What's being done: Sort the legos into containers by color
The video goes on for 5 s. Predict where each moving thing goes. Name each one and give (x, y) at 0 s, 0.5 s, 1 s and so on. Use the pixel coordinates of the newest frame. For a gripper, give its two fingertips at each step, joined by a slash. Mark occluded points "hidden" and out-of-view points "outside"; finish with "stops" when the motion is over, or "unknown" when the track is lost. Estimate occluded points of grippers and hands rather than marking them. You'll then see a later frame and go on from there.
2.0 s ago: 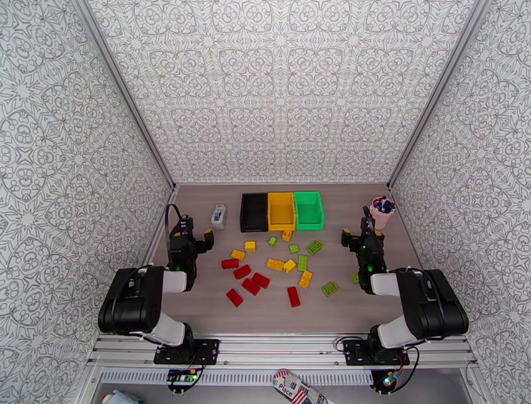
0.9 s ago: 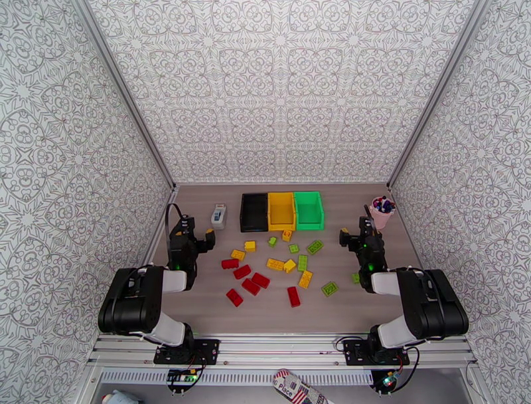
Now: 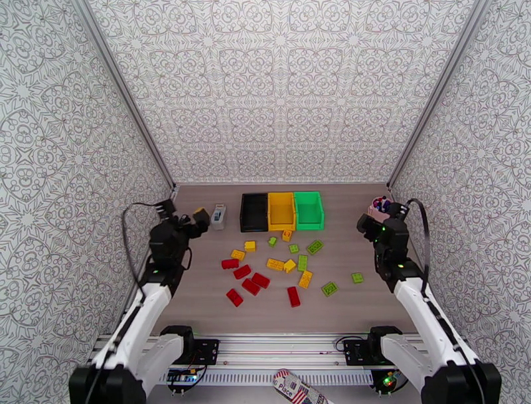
long green lego brick: (329, 288) (329, 288) (329, 288) (328, 288) (326, 287) (324, 287) hidden hidden (305, 210) stops
left gripper: (183, 219)/(203, 210) (203, 212)/(213, 219) (275, 239)/(280, 251) (286, 234)/(290, 247) (282, 235)/(286, 247) (282, 227)/(286, 238) (285, 207)/(289, 218) (281, 200)/(285, 211) (281, 208)/(285, 218) (273, 221)/(277, 234) (255, 248)/(259, 262)
right gripper: (362, 218)/(382, 222) (327, 264)/(334, 254) (323, 283)/(335, 279) (318, 284)/(334, 292) (314, 282)/(331, 290) (313, 278)/(329, 283) (313, 262)/(326, 266) (308, 228)/(319, 230) (303, 205)/(318, 209) (305, 219)/(320, 223) (301, 246)/(316, 248)

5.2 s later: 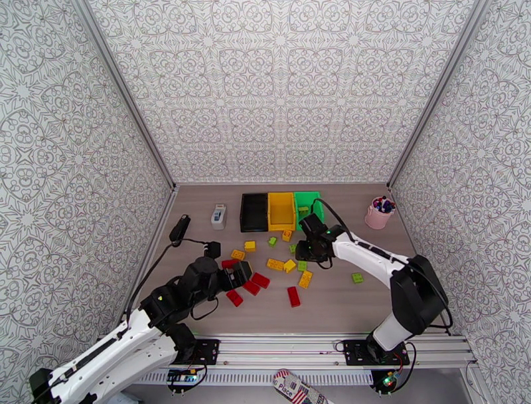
long green lego brick: (302, 263) (302, 263) (303, 261) (308, 245) (312, 211) (305, 217) stops
long green lego brick: hidden hidden hidden hidden (314, 247) (314, 247) (314, 247) (314, 247) (314, 247) (315, 247) (315, 227)
left gripper: (247, 262)/(251, 275) (247, 263)/(251, 277) (252, 258)/(256, 271) (273, 231)/(276, 244) (287, 211)/(291, 223) (293, 223)/(297, 235) (292, 240)/(296, 253) (282, 249)/(286, 263) (272, 251)/(276, 264) (272, 250)/(276, 263) (281, 228)/(285, 240)
right gripper: (297, 257)/(313, 259) (296, 261)/(310, 262) (298, 260)/(309, 261) (301, 243)/(313, 245) (308, 208)/(320, 210) (309, 210)/(323, 214) (311, 239)/(324, 242) (305, 247)/(321, 251) (302, 244)/(321, 250) (305, 244)/(322, 249) (309, 225)/(321, 228)

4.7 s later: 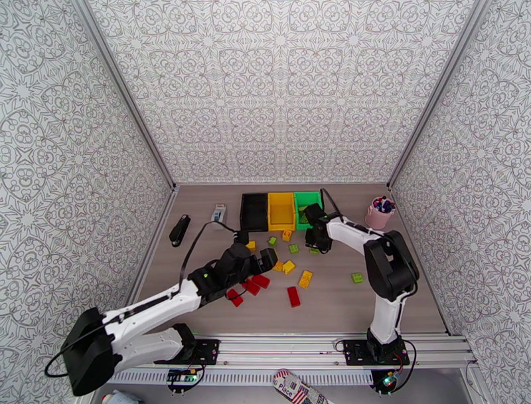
long green lego brick: (315, 247) (314, 214) (312, 217) (311, 218) (311, 218) (311, 218) (311, 218) (311, 218) hidden hidden hidden
small green lego brick: (358, 278) (358, 278) (358, 278) (358, 278) (357, 278) (354, 277) (347, 270) (335, 239) hidden hidden hidden
left gripper: (273, 249)/(277, 262) (286, 214)/(290, 226) (299, 223)/(302, 235) (312, 240)/(314, 252) (320, 254)/(321, 267) (317, 257)/(318, 269) (313, 250)/(315, 263) (299, 223)/(302, 235) (288, 227)/(292, 239) (278, 230)/(282, 242) (270, 236)/(275, 248)
right gripper: (308, 245)/(322, 249) (309, 211)/(321, 214) (314, 217)/(326, 221) (332, 242)/(347, 250) (347, 266)/(364, 278) (343, 269)/(360, 280) (337, 266)/(353, 273) (327, 235)/(341, 243) (314, 232)/(328, 238) (301, 229)/(314, 232) (292, 235)/(306, 236)

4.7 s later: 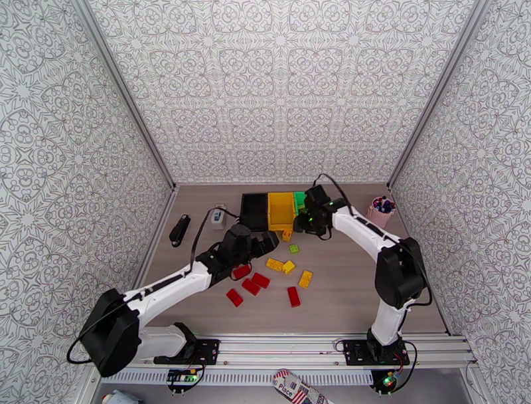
small green lego brick: (294, 249) (294, 249) (294, 248) (295, 248) hidden hidden hidden hidden hidden (310, 205) (310, 205)
small green lego brick: hidden hidden (272, 241) (272, 241) (272, 241) (272, 241) (272, 241) (272, 241) (272, 242) (272, 243) (290, 246)
left gripper: (274, 232)/(278, 244) (268, 239)/(273, 250) (265, 244)/(269, 255) (271, 235)/(276, 247) (282, 213)/(287, 224) (272, 221)/(277, 232) (262, 228)/(266, 239) (252, 236)/(256, 248) (243, 247)/(248, 259) (234, 259)/(240, 269) (241, 251)/(247, 263)
right gripper: (295, 228)/(309, 230) (290, 239)/(305, 240) (287, 248)/(301, 248) (291, 243)/(304, 243) (301, 226)/(313, 227) (289, 229)/(301, 230) (276, 232)/(289, 232) (268, 235)/(282, 235) (267, 237)/(280, 237) (265, 239)/(279, 240) (271, 242)/(285, 243)

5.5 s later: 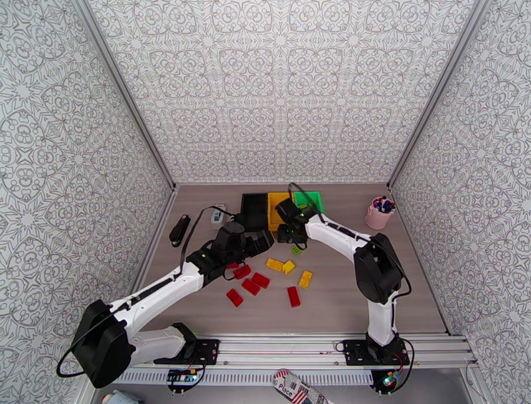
small green lego brick: (296, 250) hidden hidden (305, 240) (315, 214) stops
long yellow lego brick: (305, 279) (305, 279) (305, 279) (305, 279) (305, 279) (305, 279) (305, 279) (305, 279) (305, 279) (305, 277) (296, 251)
left gripper: (269, 230)/(274, 243) (266, 236)/(271, 249) (269, 234)/(273, 247) (277, 224)/(281, 236) (292, 196)/(296, 207) (289, 207)/(295, 217) (297, 239)/(307, 246) (305, 271)/(318, 274) (303, 278)/(317, 281) (299, 276)/(313, 278) (290, 249)/(303, 250)
right gripper: (280, 241)/(295, 241) (290, 256)/(305, 254) (294, 249)/(308, 249) (299, 238)/(311, 239) (308, 207)/(321, 210) (305, 205)/(321, 209) (316, 238)/(326, 234) (326, 270)/(332, 259) (329, 280)/(334, 268) (328, 282)/(334, 270) (321, 268)/(326, 256)

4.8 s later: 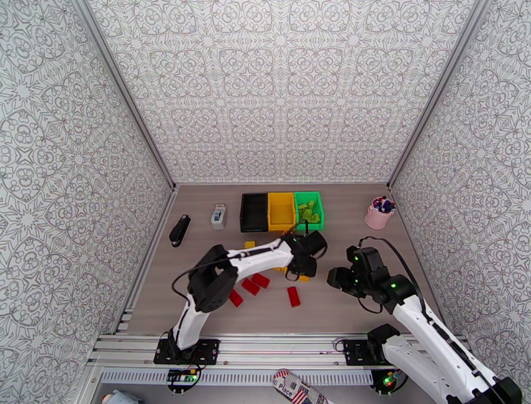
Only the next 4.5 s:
long yellow lego brick: (304, 274) (284, 216) (284, 211) hidden (284, 209) (284, 209) (284, 209) hidden (284, 209) hidden
small yellow lego brick: (287, 266) (287, 266) (287, 266) (287, 266) (287, 266) (287, 267) (288, 268) (281, 241) (281, 221) hidden
left gripper: (298, 272)/(312, 274) (278, 214)/(290, 214) (277, 205)/(292, 205) (280, 228)/(296, 229) (280, 262)/(294, 266) (282, 265)/(297, 270) (282, 266)/(294, 271) (275, 239)/(286, 241) (277, 212)/(291, 212) (280, 215)/(295, 216)
right gripper: (328, 282)/(334, 269) (311, 247)/(315, 235) (310, 242)/(314, 229) (316, 253)/(320, 240) (318, 273)/(321, 260) (318, 278)/(322, 265) (318, 278)/(322, 264) (306, 254)/(320, 263) (304, 242)/(318, 254) (306, 246)/(321, 255)

